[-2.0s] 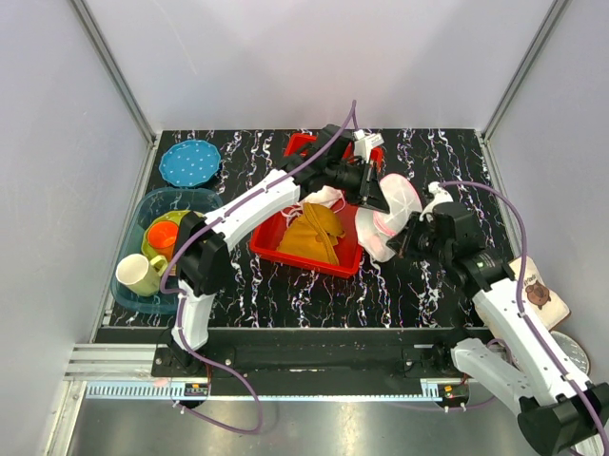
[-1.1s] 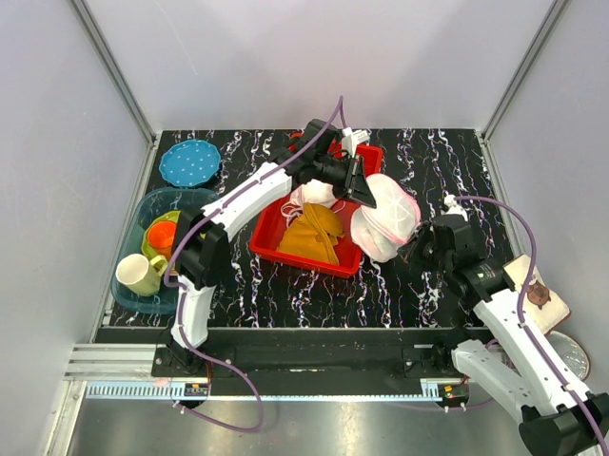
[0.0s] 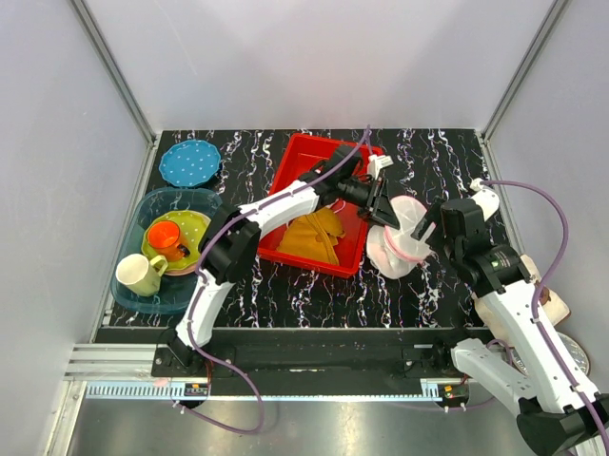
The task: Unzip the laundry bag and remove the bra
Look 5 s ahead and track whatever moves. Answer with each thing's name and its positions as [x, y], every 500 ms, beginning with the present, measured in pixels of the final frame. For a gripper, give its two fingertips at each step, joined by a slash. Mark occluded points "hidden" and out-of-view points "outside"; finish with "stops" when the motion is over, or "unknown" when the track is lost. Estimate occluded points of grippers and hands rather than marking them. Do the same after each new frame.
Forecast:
pale whitish-green bra: hidden hidden hidden hidden hidden hidden hidden [395, 238] [396, 241] [398, 243] [405, 230]
robot's left gripper: [397, 228]/[400, 227] [386, 230]/[398, 226] [371, 208]/[386, 203] [325, 200]/[338, 189] [327, 202]/[340, 192] [327, 201]/[340, 191] [332, 204]/[345, 194] [378, 216]/[393, 210] [390, 228]/[409, 229] [378, 235]/[402, 244] [396, 249]/[396, 249]
robot's right gripper: [420, 226]/[449, 240] [420, 227]/[449, 242] [395, 230]/[426, 240] [379, 218]/[411, 224] [389, 216]/[417, 220] [407, 221]/[420, 224] [417, 224]/[417, 224] [436, 224]/[436, 224] [444, 232]/[444, 232] [444, 232]/[444, 232] [455, 233]/[455, 233]

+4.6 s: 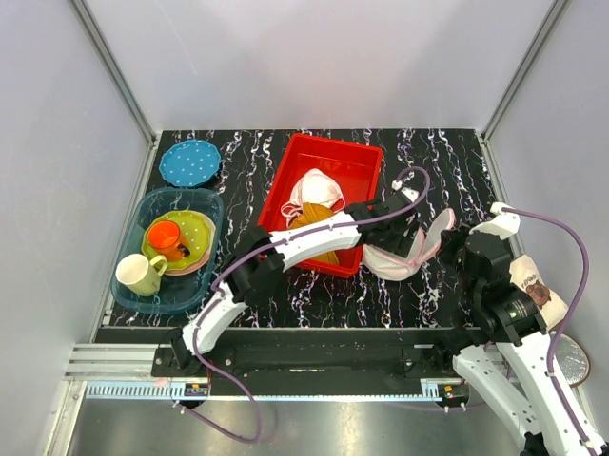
pale whitish-green bra: [398, 243] [408, 225] [418, 207] [398, 184] [346, 111] [329, 172] [324, 187] stops
pink bra: hidden hidden [394, 252] [395, 251] [395, 250] [394, 249] [394, 248] [393, 252] [397, 255] [400, 240] [398, 212]
robot's left gripper: [381, 241]/[404, 250] [397, 250]/[397, 250] [416, 202]/[416, 202] [394, 157]/[394, 157] [352, 85]/[352, 85] [317, 184]/[339, 171] [369, 176]/[392, 174] [383, 249]/[399, 253] [386, 259]/[404, 265] [398, 247]/[398, 247] [424, 183]/[424, 183]
robot's right gripper: [445, 232]/[445, 232] [460, 232]/[460, 232] [458, 239]/[458, 239] [457, 241]/[457, 241] [456, 241]/[456, 241] [461, 233]/[461, 233] [456, 229]/[456, 229] [458, 229]/[458, 229] [458, 229]/[458, 229] stops

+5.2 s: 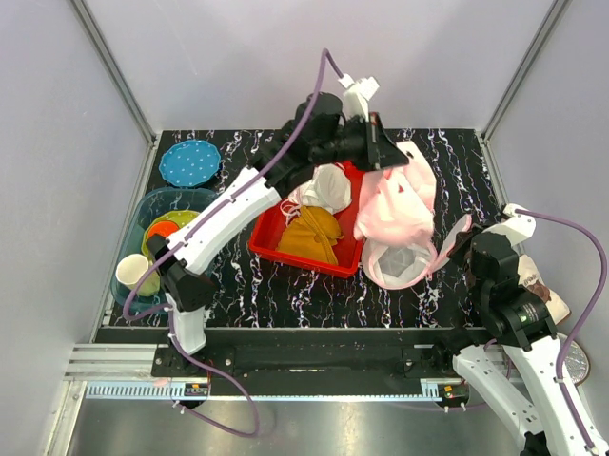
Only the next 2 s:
white mesh laundry bag with pink trim: [408, 256] [409, 254] [412, 255] [419, 241] [422, 243]
pink bra: [397, 199] [333, 173] [330, 214] [331, 214] [326, 209]
robot's left gripper: [406, 158]/[406, 158] [340, 153]/[360, 150] [329, 169]/[354, 166] [319, 159]/[345, 163] [267, 188]/[299, 192]
robot's right gripper: [461, 234]/[461, 234] [466, 231]/[466, 231] [460, 227]/[460, 227] [454, 167]/[476, 176] [428, 185]/[463, 198]

